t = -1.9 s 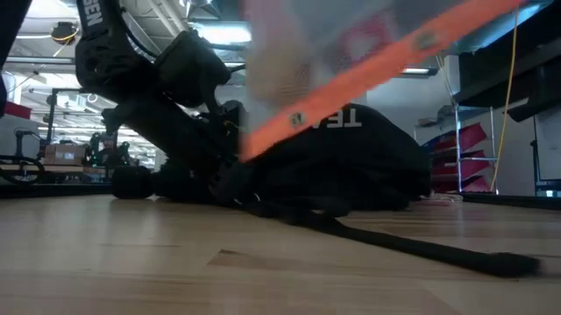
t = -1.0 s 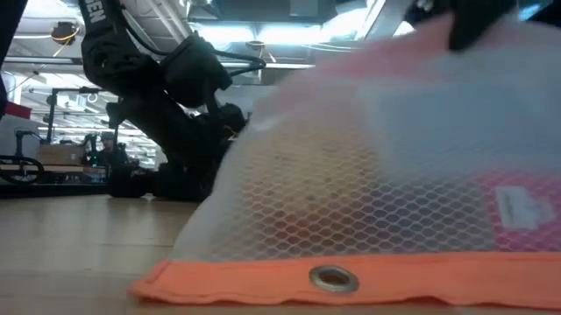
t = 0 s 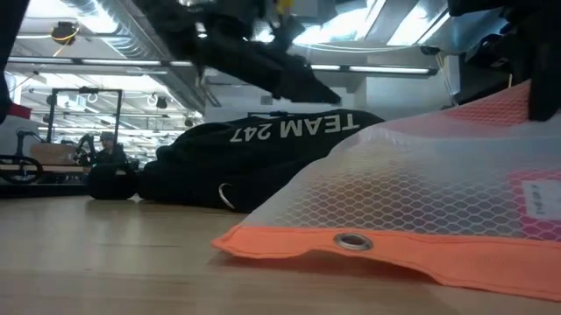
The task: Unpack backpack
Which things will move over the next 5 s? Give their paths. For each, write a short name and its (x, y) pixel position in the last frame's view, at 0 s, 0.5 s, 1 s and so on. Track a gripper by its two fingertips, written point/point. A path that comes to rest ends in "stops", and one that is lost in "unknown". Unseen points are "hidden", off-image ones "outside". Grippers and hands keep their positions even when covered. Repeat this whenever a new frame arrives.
white mesh pouch with orange trim: (438, 194) (425, 198) (415, 200) (406, 201) (392, 201) (378, 201) (370, 198) (368, 197) (367, 197) (365, 197) (361, 194)
black backpack: (267, 163) (251, 166) (222, 169) (189, 171) (179, 168) (171, 166) stops
robot's left gripper: (328, 98)/(338, 101) (326, 165)/(337, 179) (276, 195)/(287, 205) (234, 186)/(246, 192) (207, 161)/(219, 160) (212, 80)/(181, 52) (185, 53)/outside (216, 121)/(189, 51) (265, 145)/(244, 78) (231, 201)/(214, 134) (271, 191)/(260, 140)
robot's right gripper: (544, 119)/(544, 119) (536, 114)/(536, 114) (525, 108)/(525, 108) (515, 103)/(515, 103) (512, 99)/(512, 99) (467, 99)/(467, 99) (450, 91)/(450, 91) (450, 91)/(450, 91) (451, 91)/(451, 91) (449, 90)/(449, 90) (445, 86)/(445, 86)

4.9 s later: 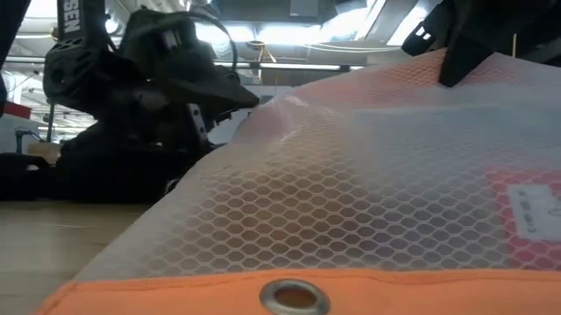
white mesh pouch with orange trim: (361, 194) (361, 194) (355, 191) (353, 189) (349, 179) (342, 136) (335, 92) (330, 102) (308, 103) (295, 117) (296, 133)
robot's left gripper: (266, 187)/(256, 131) (270, 155)/(257, 122) (282, 113)/(273, 88) (280, 104)/(268, 78) (270, 87)/(270, 87) (251, 86)/(251, 86) (235, 7)/(235, 7) (220, 49)/(220, 49) (231, 24)/(231, 24) (235, 29)/(235, 29) (242, 65)/(242, 65)
robot's right gripper: (445, 86)/(445, 86) (446, 85)/(446, 85) (447, 85)/(447, 85) (442, 80)/(442, 80) (443, 81)/(443, 81) (382, 80)/(382, 80) outside outside (322, 34)/(322, 34) (323, 40)/(322, 34) (313, 33)/(313, 20)

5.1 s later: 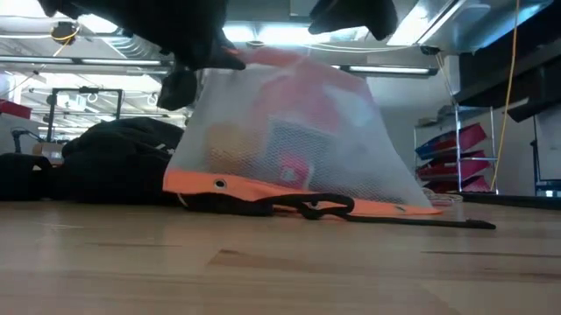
white mesh pouch with orange trim: (296, 136) (295, 135) (292, 132) (284, 121) (276, 109) (276, 122) (279, 132) (295, 148) (323, 171) (329, 177) (320, 171)
robot's left gripper: (244, 64)/(244, 64) (250, 63)/(250, 63) (252, 50)/(252, 50) (266, 15)/(266, 15) (280, 3)/(280, 3) (300, 77)/(300, 77) (300, 76)/(300, 76) (291, 109)/(291, 109) (274, 150)/(274, 150) (271, 147)/(271, 147) (281, 131)/(281, 131)
robot's right gripper: (310, 31)/(312, 19) outside (280, 148)/(280, 148) (286, 181)/(286, 181) (293, 154)/(293, 154) (362, 167)/(362, 167) (443, 120)/(443, 120) (423, 31)/(423, 31) (334, 90)/(325, 94) (291, 116)/(280, 118) (290, 115)/(280, 117)

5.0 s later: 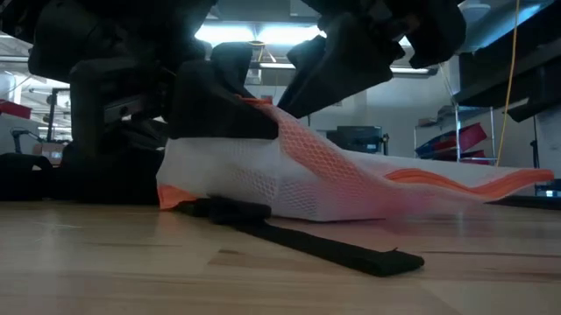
white mesh pouch with orange trim: (320, 171) (320, 172) (320, 172) (320, 171) (320, 169) (320, 168) (326, 173) (331, 178) (329, 179) stops
robot's left gripper: (281, 131)/(281, 131) (281, 132)/(281, 132) (283, 131)/(283, 131) (283, 131)/(283, 131) (284, 130)/(284, 130) (288, 121)/(288, 121) (286, 126)/(286, 126) (268, 143)/(268, 143) (257, 134)/(257, 134) stops
robot's right gripper: (290, 115)/(280, 117) (291, 115)/(280, 117) (291, 115)/(280, 117) (291, 115)/(280, 117) (291, 115)/(280, 117) (291, 114)/(280, 116) (285, 108)/(274, 111) (266, 72)/(258, 81) (297, 155)/(283, 154) (259, 169)/(248, 167) (253, 160)/(242, 159)

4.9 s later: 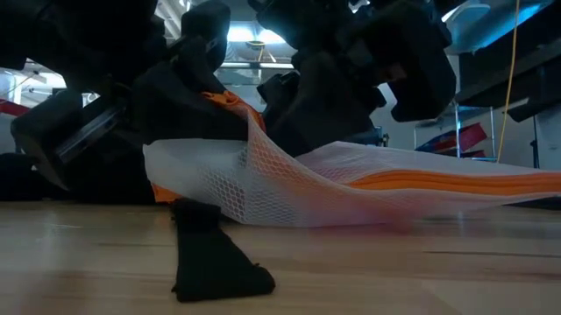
white mesh pouch with orange trim: (326, 177) (326, 177) (328, 177) (329, 176) (332, 172) (333, 164) (327, 164) (323, 159) (321, 151) (322, 139) (326, 125)
robot's left gripper: (258, 133)/(258, 133) (258, 133)/(258, 133) (258, 134)/(258, 134) (259, 134)/(259, 134) (261, 133)/(261, 133) (267, 118)/(267, 118) (275, 93)/(273, 107) (278, 89)/(276, 96) (274, 73)/(274, 73) (248, 52)/(248, 53) (249, 35)/(249, 35)
robot's right gripper: (254, 160)/(242, 159) (257, 152)/(246, 152) (259, 157)/(259, 157) (288, 146)/(288, 146) (324, 130)/(324, 130) (330, 130)/(330, 130) (326, 119)/(326, 119) (324, 118)/(324, 118) (339, 131)/(339, 131) (342, 106)/(342, 106) (363, 60)/(363, 60)

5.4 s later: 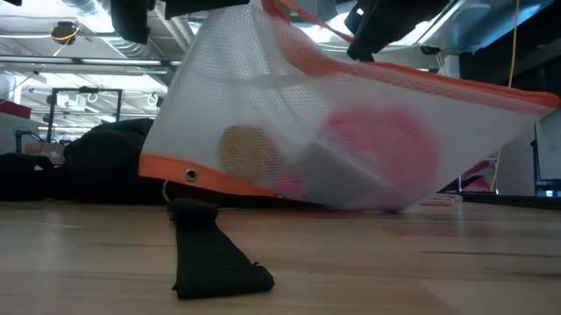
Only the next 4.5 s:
white mesh pouch with orange trim: (329, 114) (323, 117) (302, 149) (302, 149) (302, 148) (303, 148) (305, 147) (305, 147) (306, 141) (310, 117)
robot's left gripper: outside outside (271, 11)/(272, 13) outside (266, 27)/outside (280, 42)/outside (279, 53)/(272, 19) (277, 40)/(274, 31) (274, 32)/(273, 32) outside
robot's right gripper: (363, 56)/(363, 56) (330, 14)/(330, 14) (326, 11)/(326, 11) (325, 10)/(325, 10) (324, 13)/(324, 13) (320, 14)/(320, 14) (320, 13)/(320, 13) (320, 13)/(320, 13) (321, 11)/(321, 11) outside

